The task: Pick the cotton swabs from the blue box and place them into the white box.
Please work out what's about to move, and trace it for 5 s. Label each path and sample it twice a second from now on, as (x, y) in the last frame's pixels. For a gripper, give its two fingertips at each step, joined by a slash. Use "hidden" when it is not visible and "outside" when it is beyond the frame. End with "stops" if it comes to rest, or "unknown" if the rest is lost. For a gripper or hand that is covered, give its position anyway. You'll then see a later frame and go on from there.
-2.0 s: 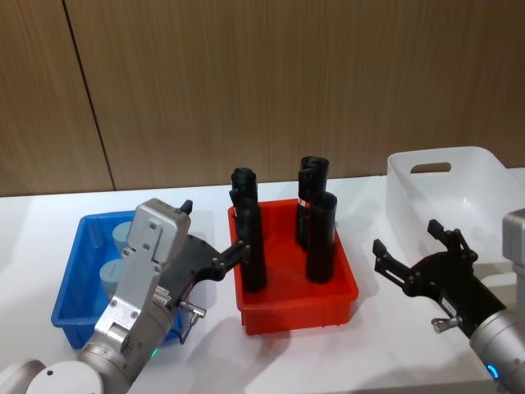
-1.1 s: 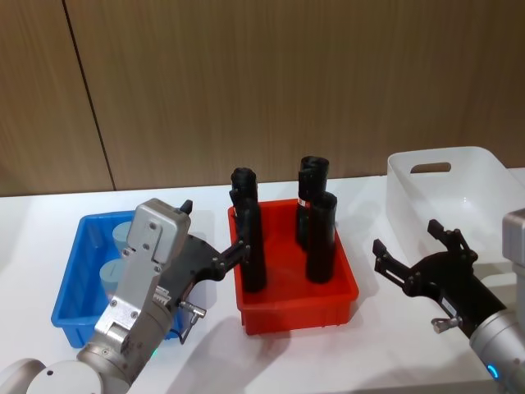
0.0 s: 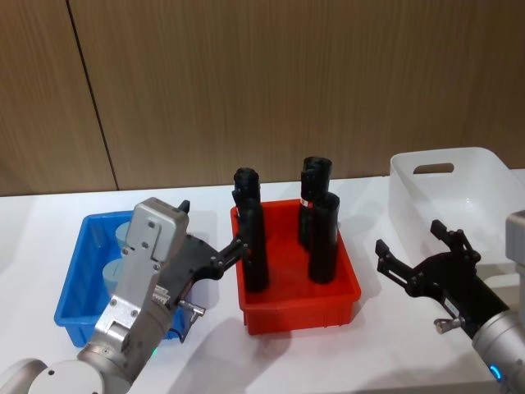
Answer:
cotton swab jar with light blue lid: (120, 285) (120, 285) (120, 285) (120, 285) (120, 285) (120, 285) (120, 285) (120, 285) (121, 284) (133, 255) (167, 210)
robot's left gripper: (183, 210)/(237, 233) (155, 219)/(210, 235) (130, 234)/(184, 243) (117, 239)/(168, 247) (102, 250)/(152, 253) (93, 261)/(142, 262) (90, 270)/(137, 270) (95, 273)/(137, 274) (103, 273)/(133, 274) (114, 242)/(144, 248) (148, 188)/(180, 199)

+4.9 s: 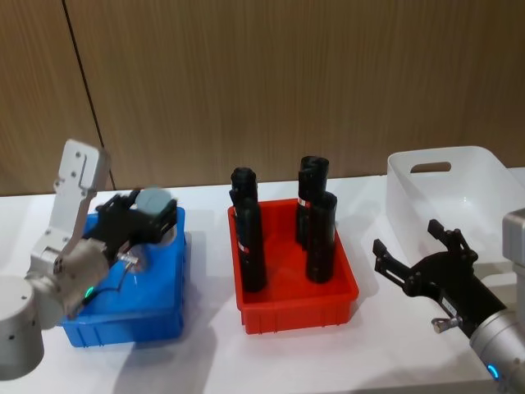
cotton swab jar with light blue lid: (157, 217) (209, 181) (260, 179) (297, 184) (314, 185) (319, 186) stops
robot's left gripper: (141, 197)/(172, 207) (193, 160)/(223, 174) (241, 155)/(269, 170) (284, 158)/(309, 174) (302, 158)/(324, 174) (306, 158)/(329, 175) stops
robot's right gripper: (377, 242)/(430, 223) (377, 242)/(430, 223) (377, 242)/(430, 223) (377, 242)/(430, 223) (377, 242)/(430, 223) (375, 243)/(428, 222) (366, 244)/(416, 214) (351, 232)/(397, 196) (336, 230)/(380, 193) (324, 227)/(365, 192) (316, 222)/(357, 188)

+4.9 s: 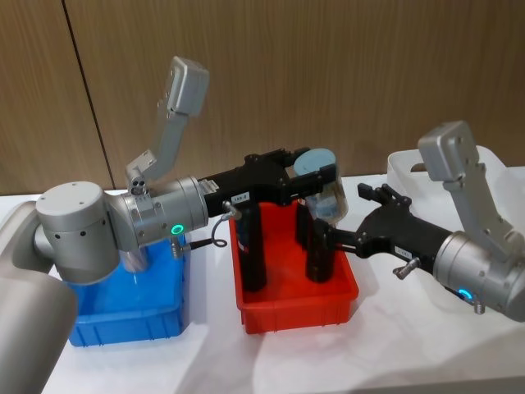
cotton swab jar with light blue lid: (321, 186) (322, 186) (323, 185) (323, 181) (323, 178) (360, 174) (413, 172) (459, 175) (477, 223) (478, 278) (479, 281)
robot's right gripper: (318, 223)/(358, 189) (310, 218)/(351, 184) (308, 207)/(336, 183) (306, 201)/(333, 179) (306, 198)/(333, 177) (335, 194)/(364, 176) (397, 189)/(427, 176) (443, 191)/(474, 181) (456, 198)/(492, 188) (454, 201)/(501, 189) (455, 201)/(502, 189)

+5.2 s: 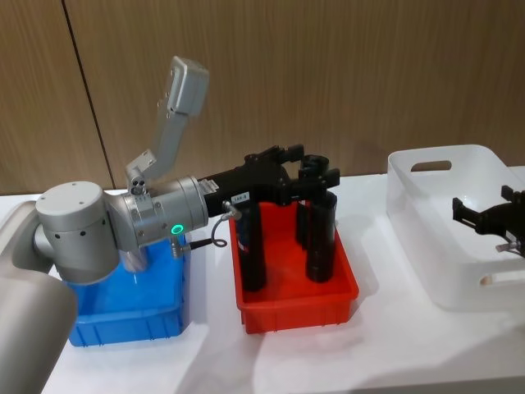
robot's left gripper: (301, 155)/(335, 179) (287, 166)/(324, 191) (260, 182)/(302, 208) (234, 194)/(279, 221) (207, 203)/(257, 229) (190, 210)/(243, 234) stops
robot's right gripper: (455, 201)/(502, 189) (441, 208)/(488, 194) (415, 221)/(464, 205) (389, 236)/(440, 217) (377, 243)/(430, 223) (377, 242)/(430, 223) (377, 243)/(430, 223) (371, 242)/(421, 220) (360, 235)/(405, 211) (344, 229)/(383, 204) (330, 224)/(366, 200)

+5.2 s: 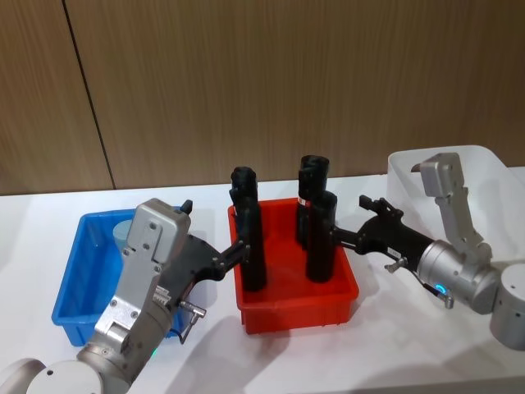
black roll of garbage bags: (322, 237) (322, 237) (322, 237) (322, 237) (322, 232) (323, 224) (334, 201) (364, 158) (416, 129) (461, 132) (483, 152)
robot's right gripper: (325, 222)/(361, 199) (321, 218)/(355, 196) (316, 218)/(349, 196) (309, 218)/(341, 196) (308, 214)/(336, 195) (313, 207)/(330, 195) (323, 178)/(339, 168) (361, 127)/(377, 119) (414, 94)/(434, 87) (453, 101)/(473, 93) (474, 121)/(495, 115)

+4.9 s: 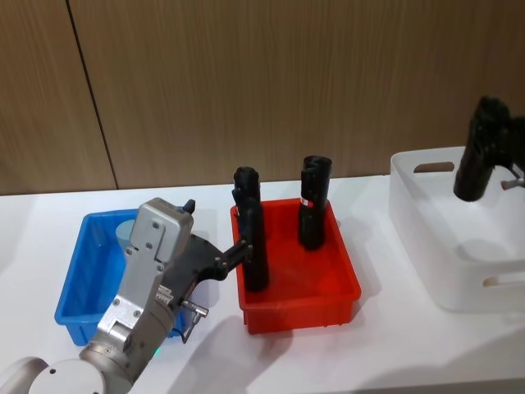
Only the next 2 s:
black roll of garbage bags: (482, 149) (486, 161) (474, 185) (462, 208) (455, 222)
robot's right gripper: (472, 118)/(492, 112) (480, 129)/(502, 123) (471, 133)/(516, 122) (469, 132)/(521, 120) (469, 131)/(521, 119)

